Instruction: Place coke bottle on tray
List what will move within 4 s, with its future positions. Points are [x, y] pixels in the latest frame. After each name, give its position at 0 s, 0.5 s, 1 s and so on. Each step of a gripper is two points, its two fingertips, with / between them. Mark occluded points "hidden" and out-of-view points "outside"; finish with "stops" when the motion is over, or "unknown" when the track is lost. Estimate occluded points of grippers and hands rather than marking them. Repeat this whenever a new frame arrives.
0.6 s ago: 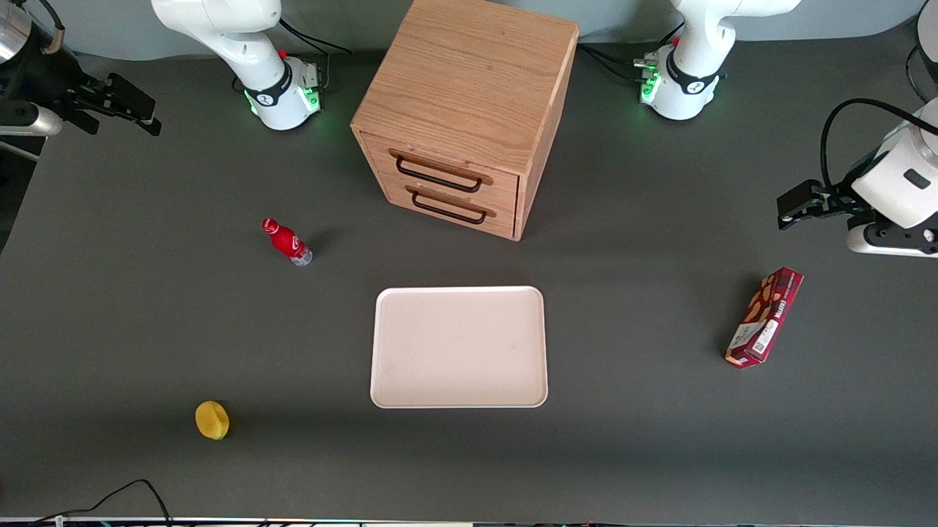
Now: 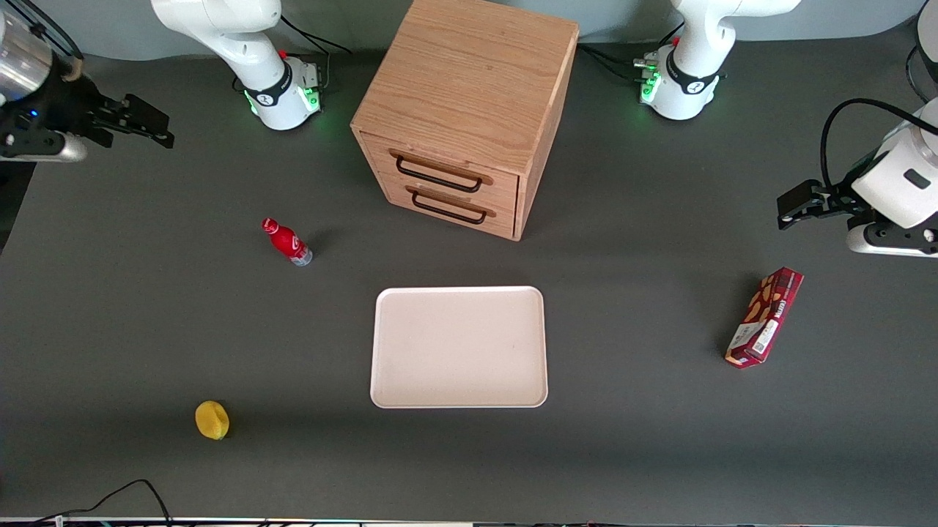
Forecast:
red coke bottle: [289, 243] [289, 243] [289, 243] [290, 243] [284, 243] [288, 264] [370, 350] [381, 363] [391, 375]
gripper: [116, 144]/[172, 144] [223, 220]/[268, 220] [252, 234]/[289, 234] [272, 232]/[285, 232] [255, 227]/[270, 227] [261, 242]/[279, 242] [358, 354]/[372, 360] [368, 364]/[392, 374] [329, 335]/[374, 353]

